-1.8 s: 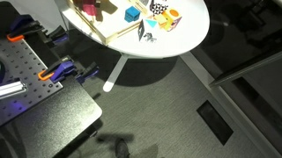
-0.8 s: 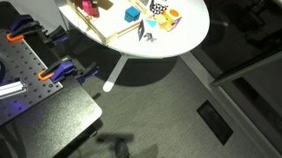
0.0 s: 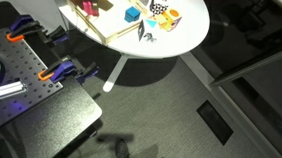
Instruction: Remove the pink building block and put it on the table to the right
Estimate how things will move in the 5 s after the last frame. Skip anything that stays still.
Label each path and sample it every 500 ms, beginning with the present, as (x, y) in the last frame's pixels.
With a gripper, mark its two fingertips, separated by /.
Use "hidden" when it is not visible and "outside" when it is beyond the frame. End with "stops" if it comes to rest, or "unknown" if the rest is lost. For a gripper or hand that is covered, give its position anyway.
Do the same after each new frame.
pink building block: (90, 7) (94, 4) (100, 6) (104, 12) (106, 20) (111, 28) (122, 29) (130, 30) (134, 33) (135, 37) (137, 45)
robot gripper: (95, 7)/(89, 3) (99, 6)/(94, 1) (104, 9)/(99, 3) (108, 16)/(103, 8) (110, 27)/(106, 17) (114, 35)/(111, 24) (124, 36)/(121, 25) (132, 37)/(130, 26) (135, 38)/(133, 28) (135, 39)/(134, 30) (133, 37)/(136, 27)

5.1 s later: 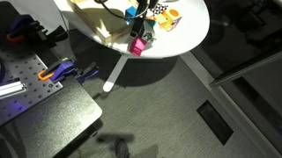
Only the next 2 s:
robot gripper: (133, 36)/(137, 25) (123, 23)/(127, 13) (113, 13)/(117, 5) outside outside

